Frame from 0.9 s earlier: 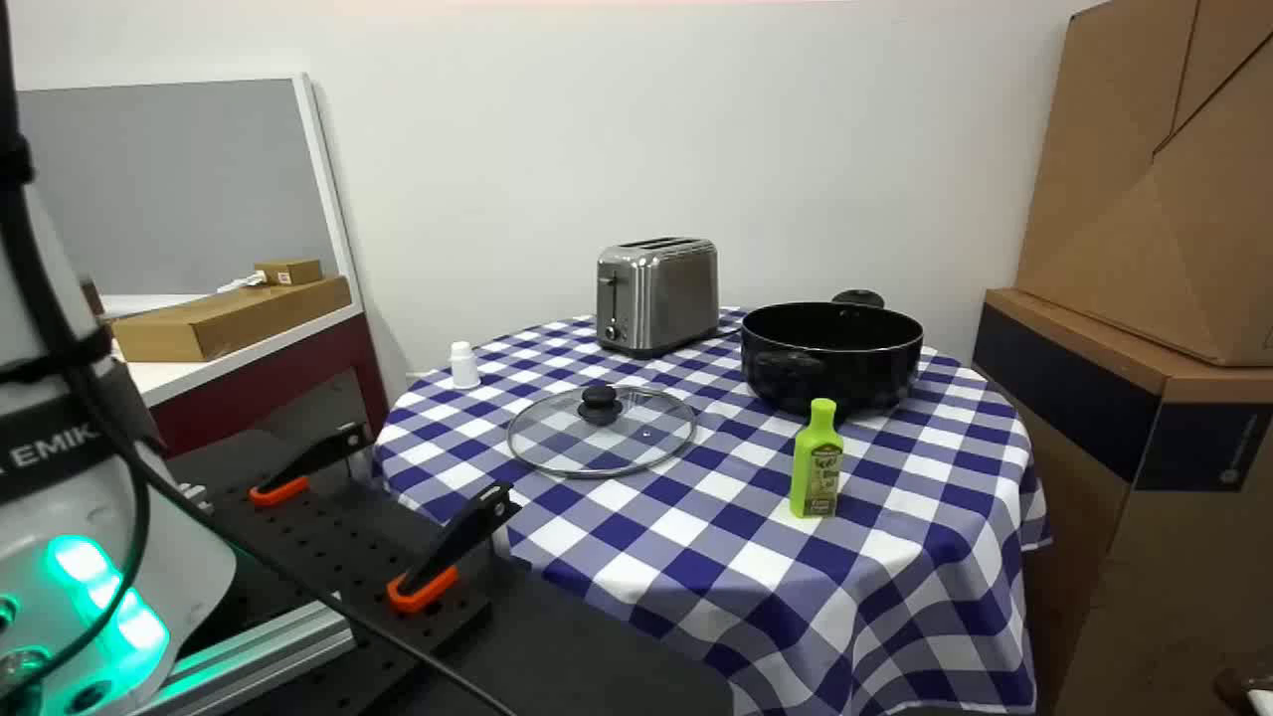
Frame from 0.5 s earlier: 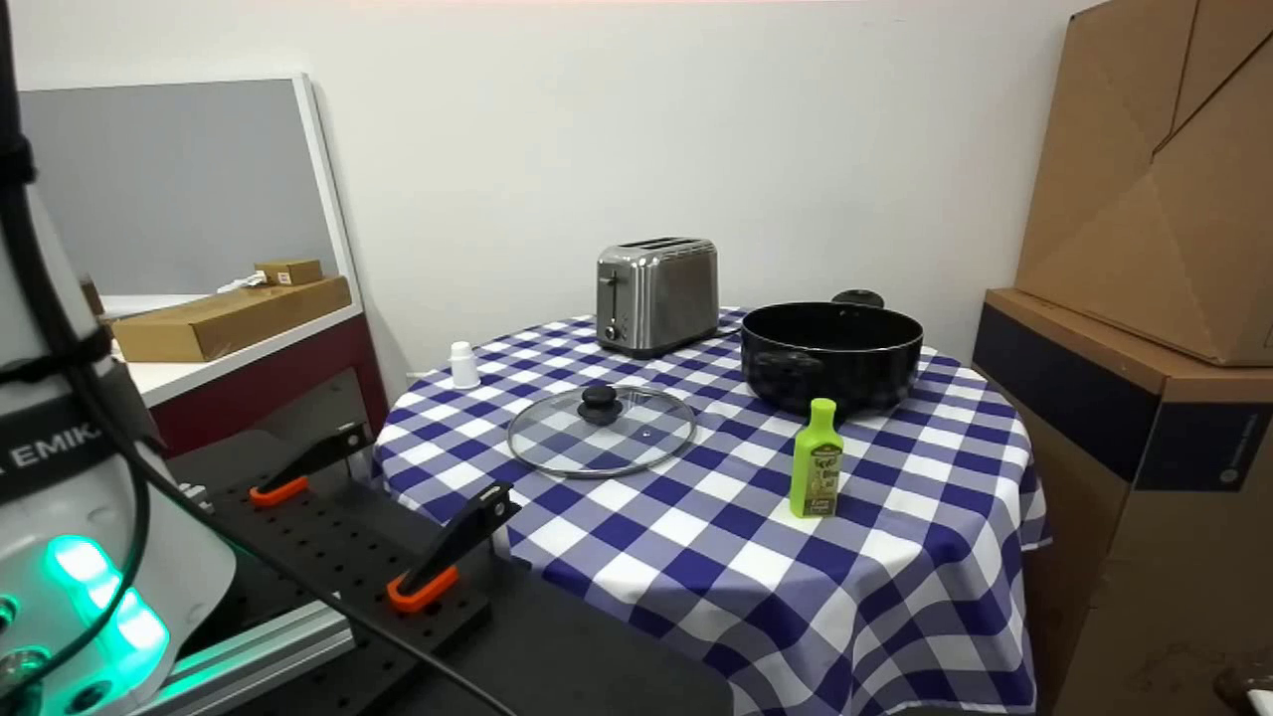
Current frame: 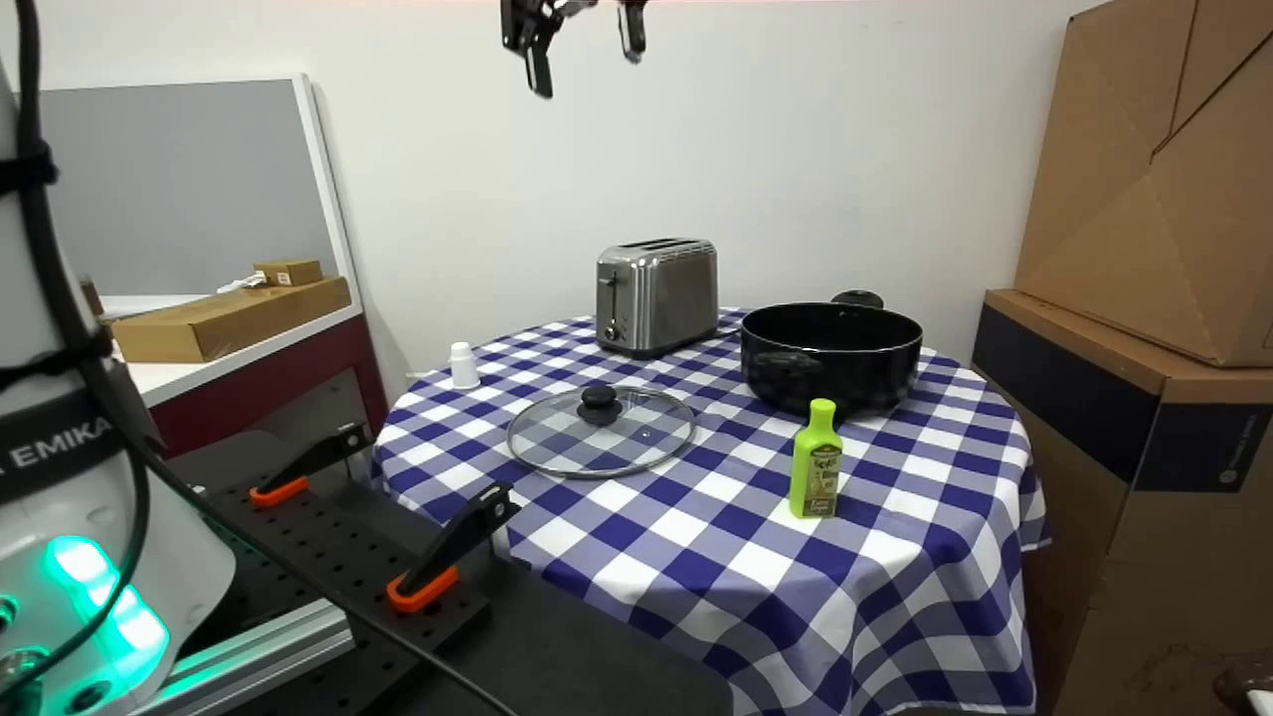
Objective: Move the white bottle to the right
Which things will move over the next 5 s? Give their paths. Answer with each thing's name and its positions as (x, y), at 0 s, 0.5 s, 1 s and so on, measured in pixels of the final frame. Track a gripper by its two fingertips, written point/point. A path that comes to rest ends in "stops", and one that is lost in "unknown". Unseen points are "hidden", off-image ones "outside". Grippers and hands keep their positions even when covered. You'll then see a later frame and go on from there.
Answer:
small white bottle: (463, 366) (463, 366) (463, 366) (463, 366) (463, 366) (463, 366) (463, 366) (480, 350) (547, 297) (612, 275) (674, 281)
gripper: (638, 56)/(555, 93) (548, 213)/(481, 229) (515, 292)/(456, 307) (528, 317)/(475, 329) (508, 326)/(457, 334) (495, 343)/(444, 350) (479, 358)/(453, 362) (486, 348)/(463, 350) (560, 289)/(536, 291) (625, 268)/(597, 269) (691, 273)/(659, 275)

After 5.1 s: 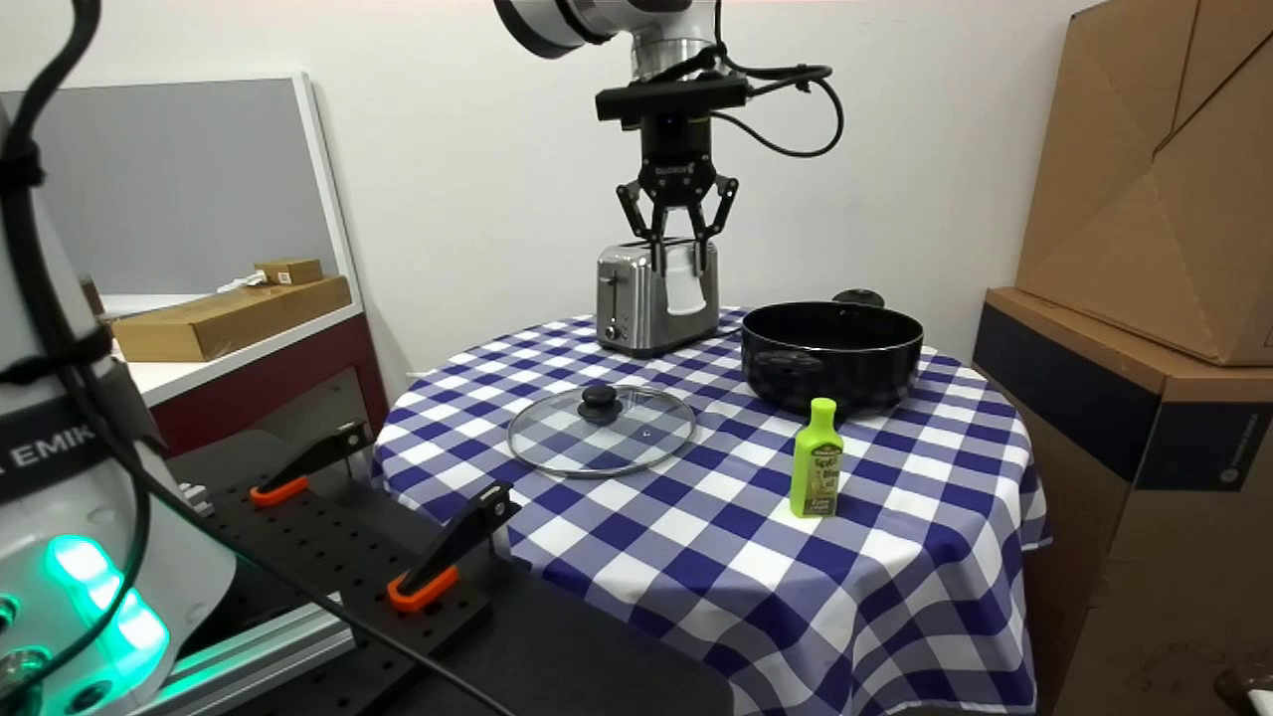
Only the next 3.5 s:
small white bottle: (682, 282) (709, 313) (720, 362) (714, 403) (708, 437) (702, 460) (698, 477) (698, 477)
gripper: (698, 276)/(666, 277) (725, 307)/(691, 306) (737, 357)/(702, 353) (735, 398)/(701, 392) (724, 440)/(690, 431) (719, 468)/(685, 458) (736, 470)/(675, 452) (751, 408)/(675, 392)

